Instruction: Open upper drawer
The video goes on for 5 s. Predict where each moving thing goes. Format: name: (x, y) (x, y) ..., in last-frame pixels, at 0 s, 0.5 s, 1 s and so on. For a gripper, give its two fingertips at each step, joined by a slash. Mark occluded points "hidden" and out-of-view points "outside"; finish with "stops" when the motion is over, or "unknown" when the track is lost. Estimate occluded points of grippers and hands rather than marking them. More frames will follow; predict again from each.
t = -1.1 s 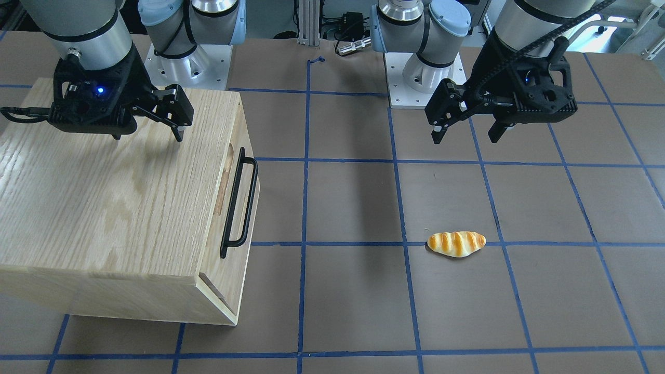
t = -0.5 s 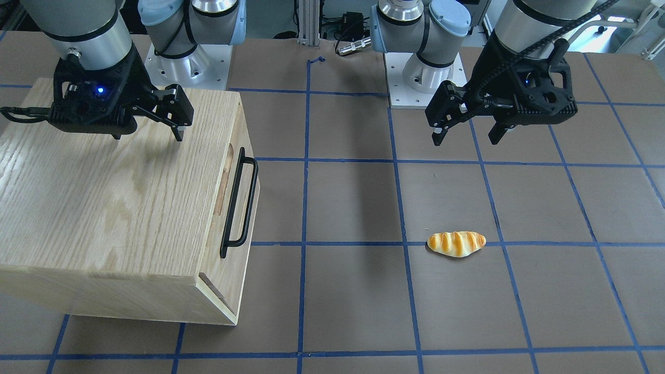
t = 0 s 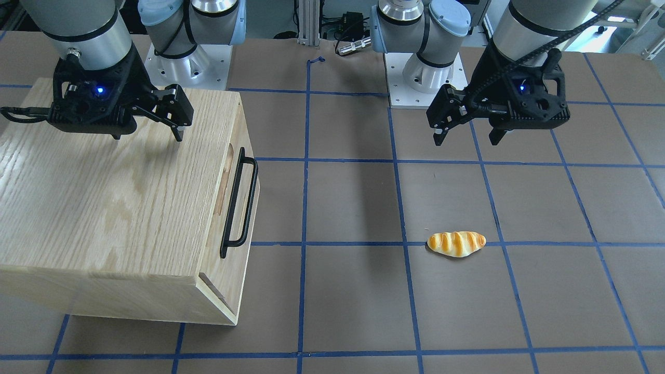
robot's left gripper: (490, 141)/(439, 142) (487, 158)/(436, 159) (418, 188)/(372, 189) (332, 208)/(286, 207) (302, 209)/(256, 208) (292, 207)/(246, 206) (288, 203)/(242, 201) (289, 206)/(243, 204) (288, 207)/(244, 205) (297, 210)/(252, 207) (305, 207)/(260, 202)

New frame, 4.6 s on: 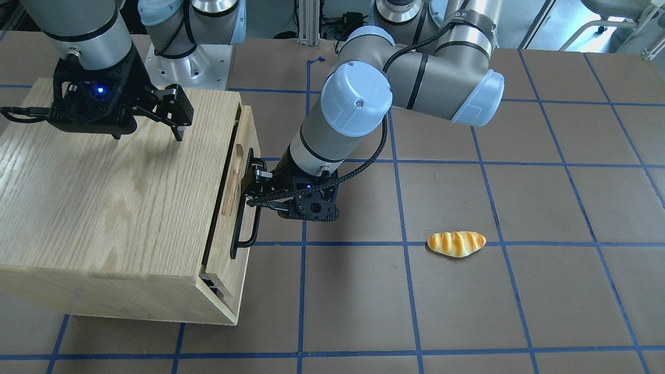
wooden drawer with black handle: (157, 205) (161, 205) (172, 205) (184, 205) (205, 205) (220, 205) (234, 205) (246, 206) (253, 206) (259, 206) (259, 206)
robot's left gripper: (299, 208)/(254, 204) (307, 207)/(262, 202) (314, 207)/(269, 201) (329, 206)/(284, 199) (347, 205)/(302, 198) (367, 203)/(323, 196) (385, 201)/(341, 195) (388, 201)/(344, 195) (400, 201)/(357, 195) (419, 190)/(374, 185) (480, 154)/(429, 154)

